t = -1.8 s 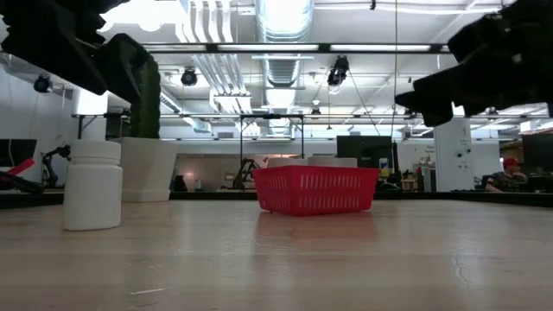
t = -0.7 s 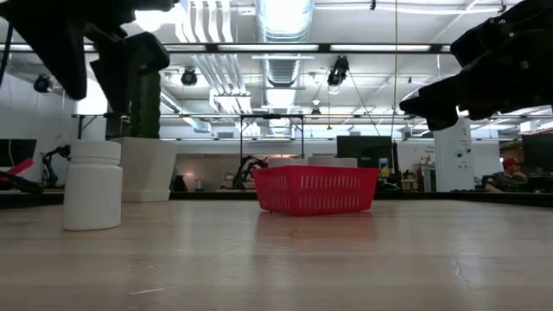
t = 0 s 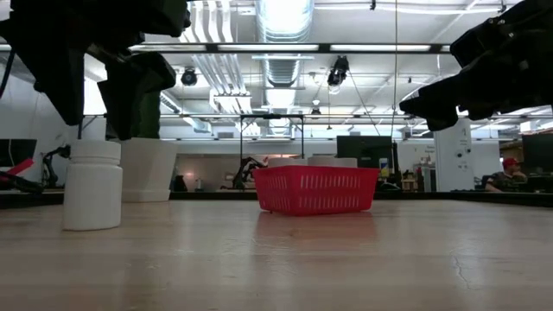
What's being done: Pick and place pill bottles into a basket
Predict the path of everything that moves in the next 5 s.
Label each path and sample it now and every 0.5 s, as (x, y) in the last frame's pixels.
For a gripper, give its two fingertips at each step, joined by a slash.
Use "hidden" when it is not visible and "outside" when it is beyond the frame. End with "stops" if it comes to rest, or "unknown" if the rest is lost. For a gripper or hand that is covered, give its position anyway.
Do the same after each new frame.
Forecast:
white pill bottle: (92, 185) (92, 185) (92, 185) (95, 185) (156, 125) (219, 106) (271, 104) (286, 121) (295, 131) (295, 137) (295, 155)
robot's left gripper: (122, 138)/(76, 124) (126, 146)/(79, 134) (122, 167)/(74, 162) (121, 169)/(81, 164) (153, 126)/(131, 119) (247, 85)/(240, 78) (273, 101)/(267, 94) (290, 120)/(283, 114) (297, 121)/(291, 116) (298, 124)/(291, 119) (297, 138)/(290, 134)
robot's right gripper: (416, 95)/(399, 107) (417, 99)/(400, 111) (417, 100)/(400, 112) (417, 101)/(400, 112) (417, 100)/(400, 111) (417, 100)/(400, 111) (417, 100)/(400, 111) (417, 102)/(401, 113) (418, 105)/(401, 117) stops

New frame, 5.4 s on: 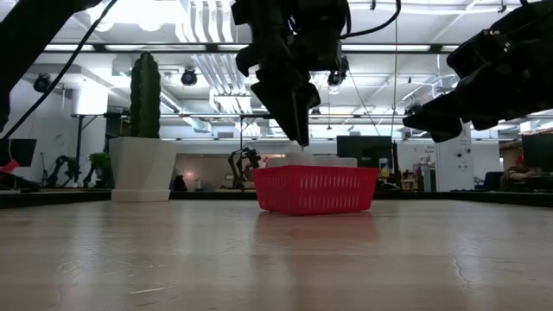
robot's left gripper: (303, 144)/(294, 138) (302, 143)/(292, 136) (305, 76)/(300, 71) (232, 51)/(231, 51) (167, 39)/(166, 38) (141, 52)/(140, 52) (133, 60)/(132, 59) (136, 83)/(136, 83) (138, 98)/(138, 98) (141, 94)/(141, 94) (141, 94)/(141, 94)
robot's right gripper: (419, 111)/(403, 122) (420, 112)/(403, 123) (418, 103)/(401, 114) (402, 89)/(401, 89) (406, 63)/(406, 63) (419, 70)/(419, 70) (428, 83)/(428, 83) (431, 83)/(431, 83) (429, 95)/(429, 95) (428, 114)/(428, 114) (428, 114)/(428, 114)

